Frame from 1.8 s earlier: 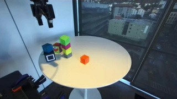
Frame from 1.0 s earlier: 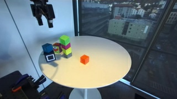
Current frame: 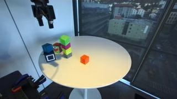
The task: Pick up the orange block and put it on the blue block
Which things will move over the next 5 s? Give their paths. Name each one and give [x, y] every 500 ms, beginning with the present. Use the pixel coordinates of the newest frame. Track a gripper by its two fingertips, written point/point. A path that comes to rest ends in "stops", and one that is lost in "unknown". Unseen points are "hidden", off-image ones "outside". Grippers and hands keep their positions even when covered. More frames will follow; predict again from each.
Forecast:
gripper: [51, 29]/[42, 27] [55, 29]/[47, 27] [62, 30]/[55, 28] [71, 33]/[64, 30] [78, 37]/[71, 34] [82, 40]/[75, 36] [82, 40]/[75, 37] [84, 44]/[77, 40] [87, 50]/[80, 46] [89, 55]/[82, 51] [89, 59]/[82, 54]

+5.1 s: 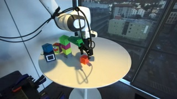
orange block: [85, 59] [85, 59] [85, 60] [86, 58] [86, 51] [82, 43] [77, 36] [71, 31] [62, 29] [57, 28] [56, 28]
gripper: [89, 59]/[82, 55] [89, 60]/[82, 56] [88, 61]/[83, 58] [88, 59]/[85, 56] [88, 51]/[84, 49] [85, 43]/[81, 41] [80, 36]/[76, 34] [73, 31]/[69, 29] [65, 29]/[60, 27] [59, 28]/[54, 27] [59, 28]/[54, 27]

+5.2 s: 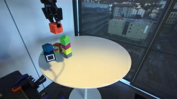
orange block: [56, 28] [52, 28] [47, 31] [44, 35] [43, 37] [43, 39] [43, 40] [44, 40] [45, 41] [46, 41] [46, 42]
gripper: [59, 28]/[54, 27] [56, 28]/[50, 27] [51, 31]/[45, 30] [47, 35]/[42, 34] [46, 38]/[41, 37] [46, 39]/[41, 38] [46, 40]/[42, 39] [46, 40]/[42, 39] [47, 40]/[43, 39] [49, 41]/[45, 40] [49, 41]/[45, 41]

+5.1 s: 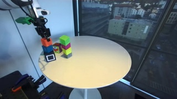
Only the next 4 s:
gripper: [49, 42]/[45, 41] [50, 42]/[44, 40] [51, 39]/[44, 38] [53, 35]/[47, 33] [56, 32]/[51, 30] [58, 32]/[53, 30] [58, 30]/[51, 28] [54, 24]/[45, 23] [51, 18]/[43, 17]

